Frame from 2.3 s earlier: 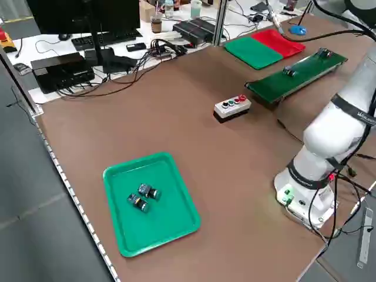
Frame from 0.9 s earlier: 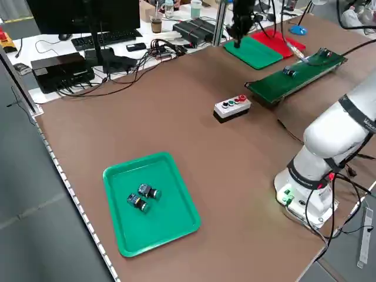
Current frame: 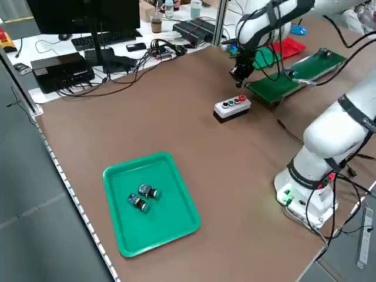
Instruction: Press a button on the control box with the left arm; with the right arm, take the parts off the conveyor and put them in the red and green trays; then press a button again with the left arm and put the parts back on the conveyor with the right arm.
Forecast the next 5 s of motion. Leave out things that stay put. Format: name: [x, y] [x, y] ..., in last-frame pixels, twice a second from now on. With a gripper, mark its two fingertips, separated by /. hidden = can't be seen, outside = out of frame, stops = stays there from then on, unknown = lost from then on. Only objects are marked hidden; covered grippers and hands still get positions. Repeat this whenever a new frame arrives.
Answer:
left gripper: [238, 87]/[240, 87] [237, 92]/[240, 92] [237, 96]/[239, 96] [236, 99]/[239, 99] [236, 100]/[239, 100] [237, 100]/[239, 100] [236, 91]/[238, 91] [235, 82]/[237, 82] outside outside outside

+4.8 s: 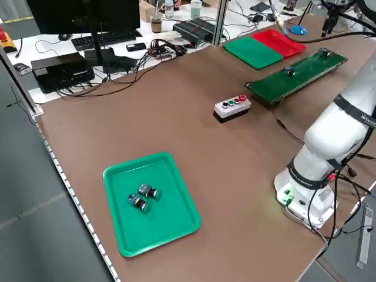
push-button switch part: [324, 53] [324, 53] [324, 53] [324, 53] [315, 44] [304, 38] [294, 40] [283, 43] stops
right gripper: [323, 37]/[328, 34] [322, 43]/[327, 40] [321, 49]/[326, 46] [321, 55]/[325, 52] [311, 46]/[315, 43] [301, 39]/[305, 36] [291, 41]/[295, 38] [280, 43]/[284, 41] [277, 38]/[283, 35] [280, 43]/[287, 41] [284, 51]/[293, 49]

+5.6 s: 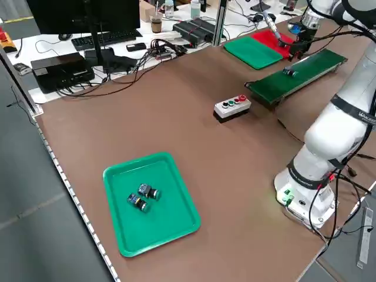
push-button switch part: [289, 72] [289, 72] [289, 72] [289, 72] [283, 67] [272, 58] [262, 50] [262, 50] [261, 50] stops
right gripper: [290, 61]/[299, 59] [287, 68]/[295, 66] [286, 74]/[291, 71] [286, 74]/[291, 71] [279, 68]/[284, 65] [269, 60]/[273, 56] [258, 51]/[263, 48] stops

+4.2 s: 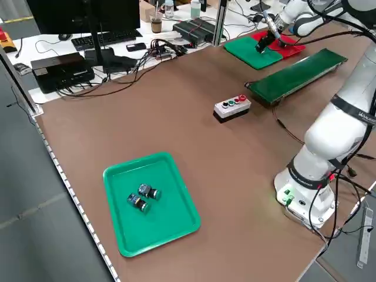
left gripper: [202, 11]/[204, 11] [202, 11]/[204, 11] [202, 11]/[204, 11] [202, 11]/[204, 11] [202, 11]/[205, 11] [203, 11]/[205, 11] [203, 11]/[205, 11] [203, 11]/[205, 11] [204, 11]/[206, 11] [210, 21]/[213, 21] [227, 45]/[229, 45]
right gripper: [257, 51]/[261, 48] [256, 52]/[261, 49] [256, 54]/[261, 51] [265, 43]/[271, 39] [275, 31]/[281, 28] outside outside outside outside outside outside

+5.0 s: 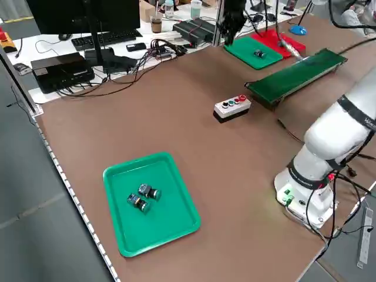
left gripper: [227, 45]/[229, 45] [228, 63]/[230, 63] [229, 82]/[231, 82] [230, 96]/[232, 96] [230, 97]/[233, 97] [231, 97]/[233, 97] [227, 88]/[230, 88] [209, 42]/[212, 42] [199, 12]/[201, 12] [200, 9]/[202, 9] [200, 9]/[203, 9]
right gripper: outside outside outside outside outside outside outside outside outside [295, 10]/[302, 8] [292, 17]/[298, 15]

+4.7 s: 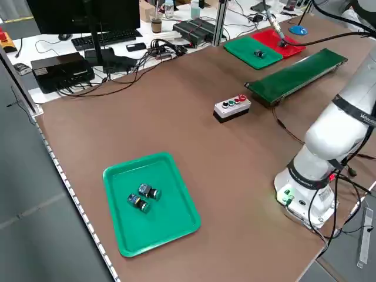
push-button switch part: [282, 44] [282, 44] [282, 44] [282, 44] [282, 44] [285, 41] [291, 35] [299, 31] [312, 34] [323, 38] [324, 44]
right gripper: [295, 10]/[302, 8] [289, 22]/[296, 20] [283, 34]/[289, 31] [279, 42]/[285, 39] [280, 44]/[285, 41] [283, 43]/[287, 40] [288, 37]/[293, 34] [296, 32]/[300, 29] [309, 36]/[313, 33] [320, 39]/[324, 36] [321, 46]/[325, 43]

